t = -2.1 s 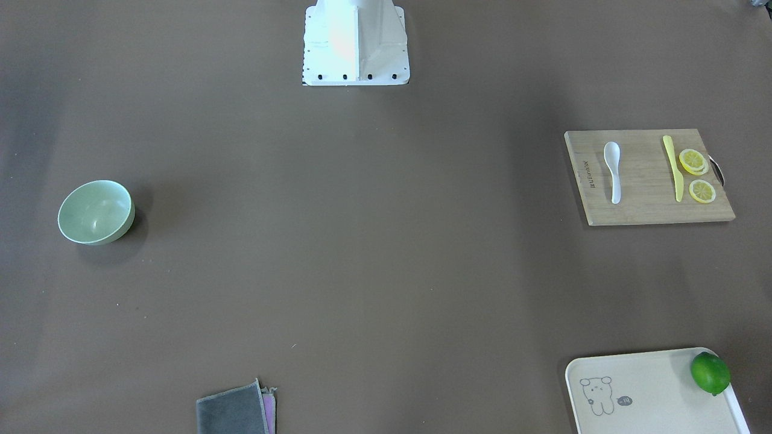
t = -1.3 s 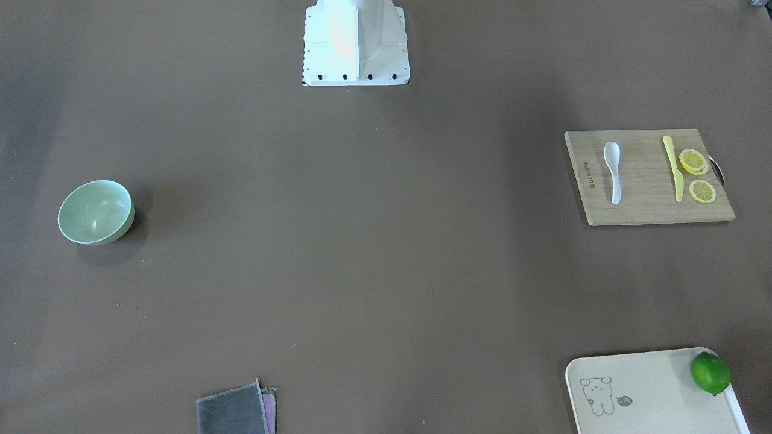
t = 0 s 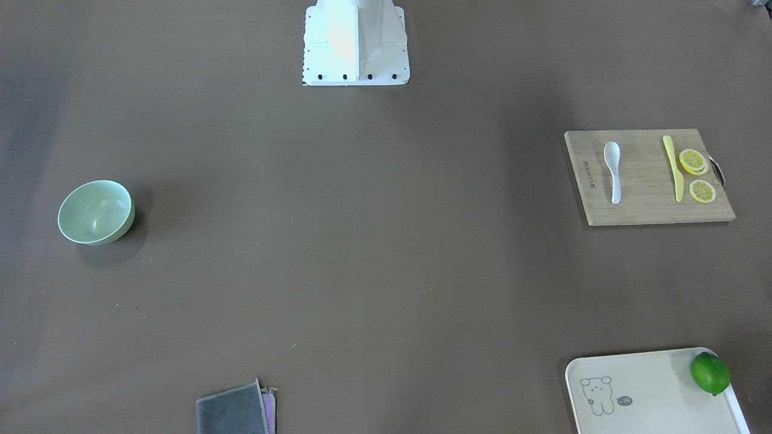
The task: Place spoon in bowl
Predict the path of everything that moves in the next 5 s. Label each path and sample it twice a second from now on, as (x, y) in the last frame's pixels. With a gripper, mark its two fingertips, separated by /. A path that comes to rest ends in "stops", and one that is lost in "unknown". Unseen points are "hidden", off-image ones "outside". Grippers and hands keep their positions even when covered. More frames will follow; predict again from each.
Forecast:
pale green bowl: (96, 212) (96, 212) (96, 212) (96, 212) (96, 212) (96, 212) (96, 212) (96, 212) (111, 210) (190, 197) (269, 185)
robot's left gripper: outside outside outside outside outside outside outside outside outside outside/(766, 154) (751, 170)/(707, 163)
robot's right gripper: outside outside outside outside (4, 190)/outside (58, 206)/(16, 212) (74, 212)/(33, 218) (83, 212)/(45, 219) (83, 214)/(65, 217) (106, 213)/(105, 213) (237, 199)/(235, 199)

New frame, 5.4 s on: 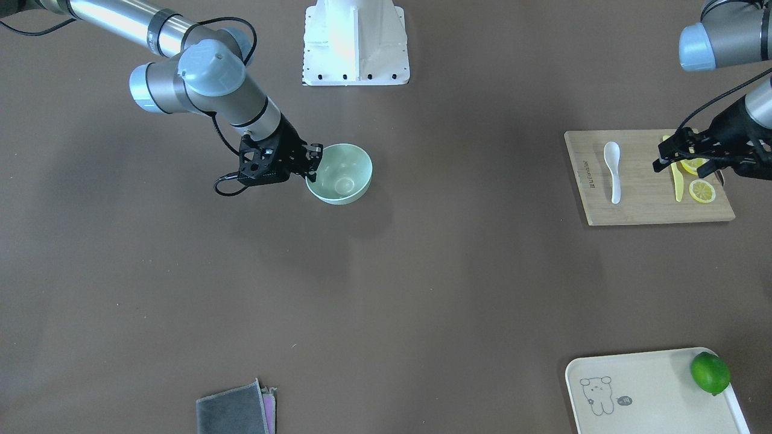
pale green bowl: (339, 174) (363, 168) (367, 169) stops
white spoon: (613, 171) (613, 171) (613, 171) (613, 171) (613, 171) (613, 171) (595, 170) (520, 168) (411, 165) (388, 177) (378, 187)
robot's left gripper: (699, 175)/(657, 169) (663, 187)/(623, 181) (645, 189)/(609, 181) (632, 187)/(602, 181) (625, 185)/(602, 181) (619, 185)/(610, 183) (608, 183)/(601, 181) (537, 187)/(530, 185) (417, 178)/(409, 177) (384, 186)/(375, 185) (447, 192)/(405, 184)
robot's right gripper: (313, 179)/(312, 180) (338, 172)/(337, 172) (345, 173)/(342, 174) (353, 171)/(328, 174) (329, 163)/(290, 168) (318, 168)/(279, 171) (303, 166)/(264, 169) (243, 167)/(203, 168) (166, 171)/(125, 176) (145, 169)/(103, 174) (136, 170)/(94, 174)

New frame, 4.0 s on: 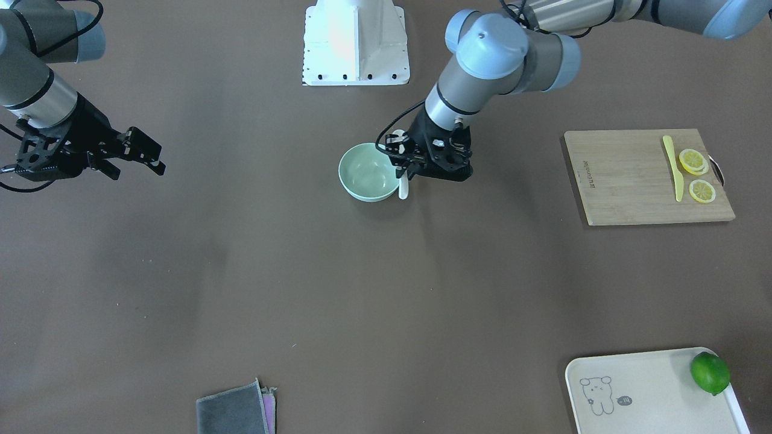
white spoon: (401, 165) (387, 178) (378, 187) stops
robot's left gripper: (408, 178)/(400, 177) (386, 187)/(377, 185) (458, 194)/(416, 185) (612, 210)/(564, 195) outside/(743, 176) outside outside outside outside outside outside
robot's right gripper: (162, 172)/(121, 176) (145, 169)/(103, 173) (132, 170)/(90, 174) (49, 164)/(4, 171) outside outside outside outside outside outside outside

